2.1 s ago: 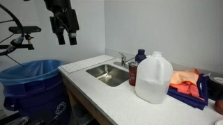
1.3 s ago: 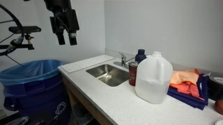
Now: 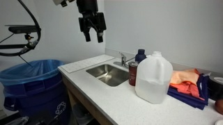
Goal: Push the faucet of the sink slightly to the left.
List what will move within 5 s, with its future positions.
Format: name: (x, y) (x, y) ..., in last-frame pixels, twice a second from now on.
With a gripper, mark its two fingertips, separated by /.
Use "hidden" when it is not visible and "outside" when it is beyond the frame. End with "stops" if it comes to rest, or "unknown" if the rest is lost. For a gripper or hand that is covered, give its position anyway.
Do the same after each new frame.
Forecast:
gripper: (100, 42)/(89, 42) (117, 38)/(105, 38) (121, 37)/(110, 37) (121, 37)/(110, 37) (124, 42)/(114, 41) (131, 44)/(122, 43) (135, 48)/(127, 46) (139, 53)/(131, 51) (142, 56)/(134, 55) (141, 59)/(133, 57) (137, 58)/(130, 56)

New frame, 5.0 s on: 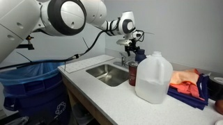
chrome sink faucet: (127, 60) (127, 60) (126, 60) (125, 61) (122, 61) (120, 60) stops
gripper: (137, 58)/(130, 56) (134, 59)/(127, 57) (133, 59)/(126, 57) (130, 60)/(122, 57) (124, 60)/(116, 57) (119, 60)/(111, 57) (114, 59)/(106, 56) (114, 58)/(106, 56) (117, 52)/(108, 51) (119, 43)/(110, 42) (119, 38)/(110, 37)

